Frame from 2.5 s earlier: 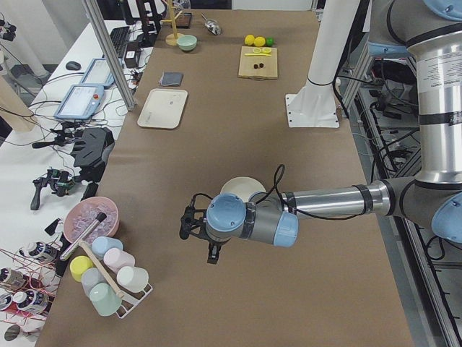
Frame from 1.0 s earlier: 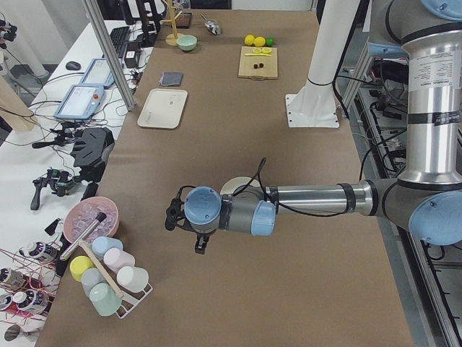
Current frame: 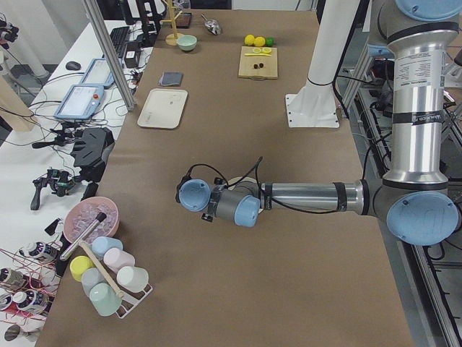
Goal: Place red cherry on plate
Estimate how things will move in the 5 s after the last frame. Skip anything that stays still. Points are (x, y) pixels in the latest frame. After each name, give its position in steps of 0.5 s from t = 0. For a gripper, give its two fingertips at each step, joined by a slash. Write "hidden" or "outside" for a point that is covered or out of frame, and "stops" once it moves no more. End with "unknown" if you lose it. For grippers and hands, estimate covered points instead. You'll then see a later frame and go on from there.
robot's left gripper: (214, 213)/(222, 190) (210, 215)/(218, 193) (204, 214)/(212, 193) (212, 218)/(222, 197) (215, 216)/(224, 197) (218, 216)/(226, 197) (219, 217)/(228, 199) (226, 218)/(234, 202) (231, 219)/(239, 205) (234, 219)/(239, 210) (237, 218)/(237, 217)

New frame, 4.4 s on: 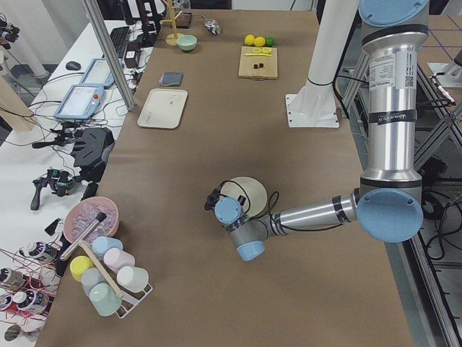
round cream plate: (244, 197) (247, 197) (241, 176) (234, 153) (228, 130) (230, 104) (232, 102) (234, 104) stops
robot's left gripper: (233, 220)/(240, 208) (237, 217)/(237, 216) (237, 215)/(237, 215) (232, 183)/(232, 183) (219, 149)/(219, 148) (221, 119)/(221, 119) (232, 116)/(232, 116) (234, 120)/(234, 119) (232, 120)/(232, 119) (230, 122)/(232, 117) (223, 125)/(228, 111)

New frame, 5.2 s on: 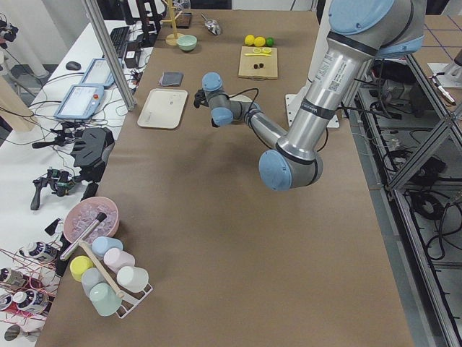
robot's left gripper: (218, 127)/(223, 112) (202, 152)/(209, 134) (201, 177)/(208, 155) (200, 184)/(206, 161) (199, 181)/(205, 159) (198, 181)/(204, 159) stops
robot's right gripper: outside outside outside outside (251, 11)/(251, 5) (257, 26)/(257, 18) (257, 41)/(257, 33) (255, 55)/(255, 47) (255, 65)/(255, 57) (257, 70)/(257, 62) (259, 72)/(259, 66)

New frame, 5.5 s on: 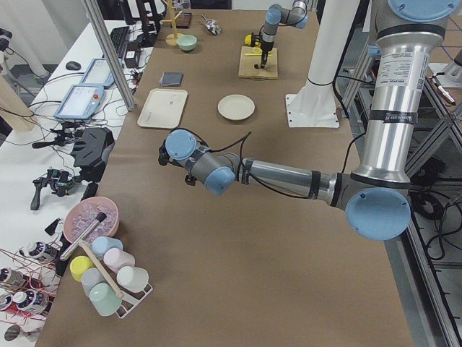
pair of dark red cherries: (259, 66) (256, 60) (248, 50) (239, 39) (231, 35) (223, 62) (221, 82) (226, 95) (232, 100) (237, 104) (241, 107)
robot's left gripper: (195, 179)/(201, 157) (195, 179)/(201, 158) (195, 179)/(201, 157) (193, 179)/(199, 157) (190, 181)/(195, 159) (189, 184)/(193, 161) (189, 184)/(192, 161) (186, 181)/(190, 158) stops
robot's right gripper: (261, 69)/(261, 67) (258, 61)/(258, 60) (251, 34)/(252, 33) (243, 21)/(243, 20) (231, 34)/(232, 32) (222, 59)/(222, 57) (221, 84)/(221, 82) (227, 96)/(227, 94) (234, 102)/(235, 99) (239, 105)/(240, 103) (242, 107)/(242, 104)

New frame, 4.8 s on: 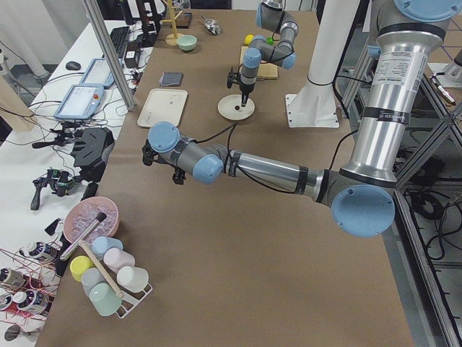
robot's left gripper: (183, 179)/(187, 156) (183, 178)/(186, 155) (182, 178)/(186, 156) (183, 182)/(188, 159) (187, 172)/(194, 151) (178, 175)/(186, 155) (160, 204)/(169, 181) (174, 240)/(183, 214) (199, 249)/(207, 223) (218, 248)/(225, 221) (219, 245)/(226, 218)
robot's right gripper: (241, 106)/(241, 104) (242, 108)/(242, 104) (238, 95)/(240, 84) (222, 48)/(224, 40) (218, 15)/(218, 7) (217, 3)/outside (227, 2)/outside outside outside outside outside

